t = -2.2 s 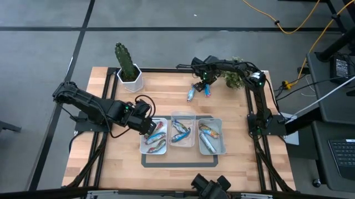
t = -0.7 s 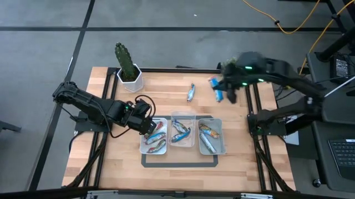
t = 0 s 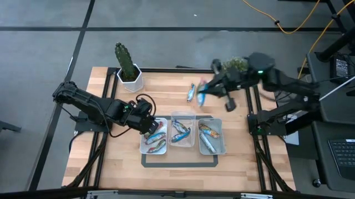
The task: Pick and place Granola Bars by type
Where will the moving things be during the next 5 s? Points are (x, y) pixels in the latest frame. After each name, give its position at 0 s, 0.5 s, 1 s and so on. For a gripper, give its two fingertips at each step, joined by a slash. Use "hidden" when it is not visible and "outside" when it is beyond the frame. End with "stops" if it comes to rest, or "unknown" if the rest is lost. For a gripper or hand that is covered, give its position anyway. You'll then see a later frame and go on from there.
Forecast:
blue and red granola bar: (201, 93) (189, 97) (185, 98) (185, 97) (185, 96) (183, 96) (160, 109) (153, 121) (151, 133) (153, 136) (155, 136)
robot's left gripper: (150, 113)/(155, 118) (160, 101)/(164, 109) (169, 91)/(173, 104) (182, 88)/(186, 100) (186, 89)/(186, 90) (185, 90)/(185, 90) (167, 102)/(167, 102) (149, 107)/(150, 108) (152, 126)/(152, 126) (150, 127)/(154, 131) (149, 123)/(153, 128)
robot's right gripper: (200, 89)/(200, 89) (182, 98)/(182, 98) (182, 97)/(182, 97) (182, 97)/(182, 96) (182, 97)/(181, 96) (184, 99)/(182, 92) (206, 92)/(206, 80) (216, 88)/(219, 78) (211, 93)/(214, 83) (211, 93)/(214, 83) (192, 84)/(197, 77)

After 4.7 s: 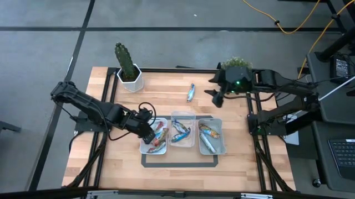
blue and orange granola bar: (191, 92) (191, 92) (191, 92) (192, 92) (191, 93) (189, 90) (200, 88) (222, 99) (237, 110) (225, 122) (214, 134)
robot's left gripper: (149, 127)/(154, 132) (149, 120)/(152, 125) (147, 115)/(151, 120) (148, 113)/(151, 118) (148, 111)/(151, 116) (148, 111)/(152, 116) (148, 108)/(152, 113) (148, 105)/(152, 110) (148, 105)/(152, 110) (150, 109)/(155, 114) (151, 110)/(155, 114)
robot's right gripper: (206, 91)/(210, 82) (191, 81)/(198, 76) (190, 89)/(201, 86) (189, 94)/(198, 92) (193, 95)/(194, 94) (187, 94)/(188, 94) (198, 83)/(198, 82) (221, 101)/(221, 100) (237, 116)/(237, 115) (225, 121)/(225, 121) (218, 136)/(218, 136)

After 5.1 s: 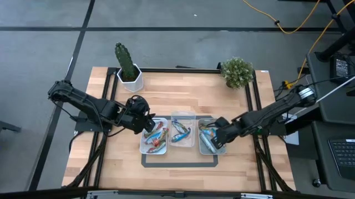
robot's left gripper: (151, 109)/(155, 114) (151, 111)/(155, 115) (144, 108)/(147, 113) (134, 96)/(135, 103) (123, 94)/(122, 101) (127, 107)/(123, 114) (140, 109)/(138, 115) (142, 102)/(142, 108) stops
robot's right gripper: (218, 139)/(218, 139) (213, 141)/(216, 140) (214, 128)/(218, 124) (230, 100)/(232, 96) (238, 90)/(241, 86) (237, 91)/(240, 86) (236, 93)/(239, 89) (234, 99)/(237, 94) (229, 102)/(231, 98) (220, 111)/(220, 105) (217, 116)/(216, 110)

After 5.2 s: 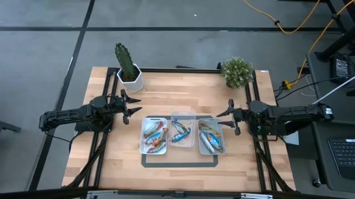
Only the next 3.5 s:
robot's right gripper: (217, 122)/(216, 116) (218, 123)/(217, 117) (218, 124)/(217, 119) (223, 122)/(221, 117) stops

